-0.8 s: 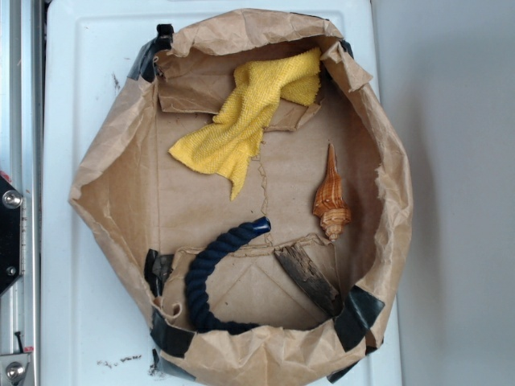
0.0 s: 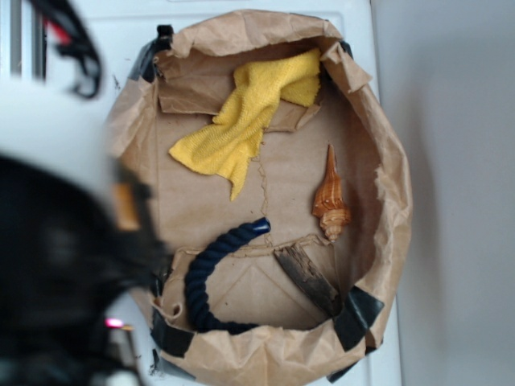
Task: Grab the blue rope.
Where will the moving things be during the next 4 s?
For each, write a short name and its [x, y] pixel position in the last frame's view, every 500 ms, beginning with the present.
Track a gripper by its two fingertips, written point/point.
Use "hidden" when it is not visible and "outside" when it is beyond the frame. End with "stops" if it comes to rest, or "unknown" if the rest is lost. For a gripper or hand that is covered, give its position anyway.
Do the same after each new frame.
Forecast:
dark blue rope: [211, 280] [211, 280] [211, 280] [211, 280] [211, 280] [211, 280] [211, 280] [208, 283] [233, 269]
brown wood piece: [308, 278] [308, 278] [308, 278] [308, 278] [308, 278] [308, 278] [308, 278] [303, 282] [300, 285]
black robot gripper: [85, 257]/[121, 294] [175, 212]/[211, 250] [235, 185]/[270, 224] [225, 197]/[258, 234] [204, 224]/[235, 258] [194, 246]/[223, 277] [196, 256]/[217, 278] [182, 238]/[199, 255] [213, 216]/[232, 234]

